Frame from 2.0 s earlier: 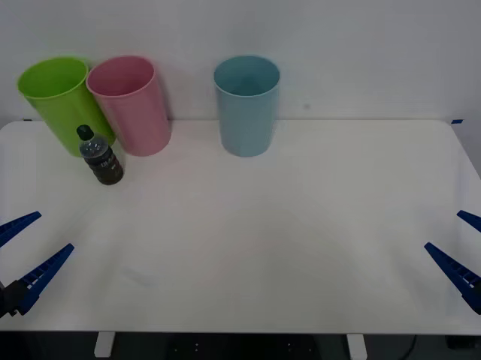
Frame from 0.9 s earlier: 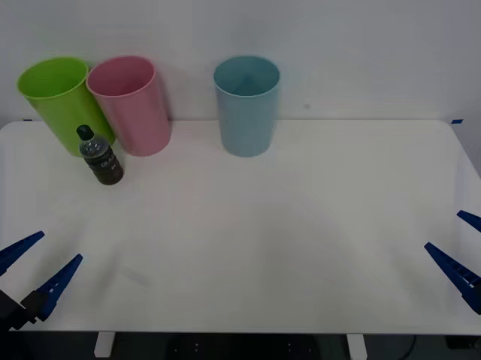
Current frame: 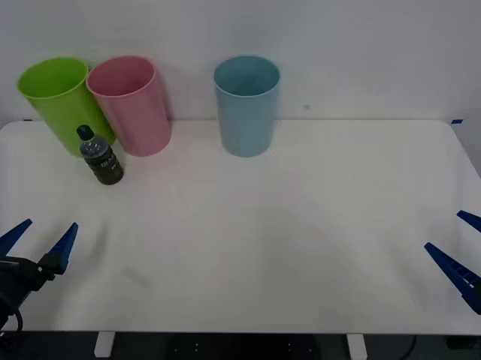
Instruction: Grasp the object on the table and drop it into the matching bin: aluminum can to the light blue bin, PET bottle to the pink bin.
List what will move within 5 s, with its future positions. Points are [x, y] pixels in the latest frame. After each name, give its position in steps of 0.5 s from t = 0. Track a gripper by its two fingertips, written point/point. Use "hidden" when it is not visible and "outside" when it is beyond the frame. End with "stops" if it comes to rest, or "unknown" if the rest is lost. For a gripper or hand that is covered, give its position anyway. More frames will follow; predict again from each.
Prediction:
PET bottle with black cap: [101, 156] [101, 156] [101, 156] [101, 156] [101, 156] [101, 156] [101, 156] [100, 157] [95, 161] [82, 163] [60, 139]
robot's left gripper: [72, 225]/[30, 222] [85, 203]/[46, 203] [100, 183]/[62, 183] [111, 169]/[74, 169] [115, 158]/[78, 158] [120, 153]/[82, 153] [113, 153]/[89, 153] [105, 154]/[98, 154] [101, 158]/[93, 158] [89, 159]/[81, 159] [68, 136]/[61, 137]

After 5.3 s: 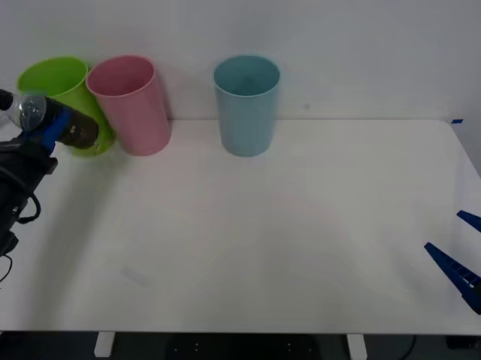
PET bottle with black cap: [47, 120] [33, 81] [50, 56] [75, 35] [90, 29] [97, 39] [125, 107] hidden hidden hidden hidden
robot's left gripper: [55, 109]/[48, 111] [34, 68]/[27, 69] [43, 42]/[36, 43] [79, 27]/[72, 28] [96, 23]/[88, 23] [106, 22]/[79, 23] [114, 33]/[77, 35] [104, 49]/[69, 52] [81, 77]/[49, 78] [47, 115]/[13, 109] [15, 167]/outside

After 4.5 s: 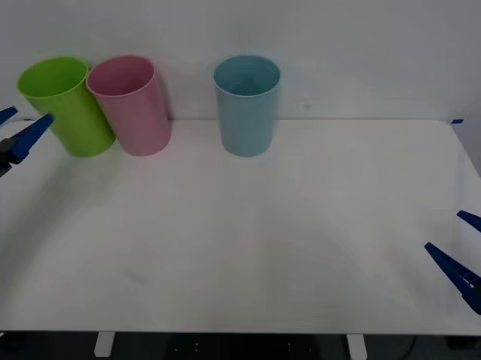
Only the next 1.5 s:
robot's left gripper: [44, 118]/[11, 111] [14, 170]/outside [6, 213]/outside outside

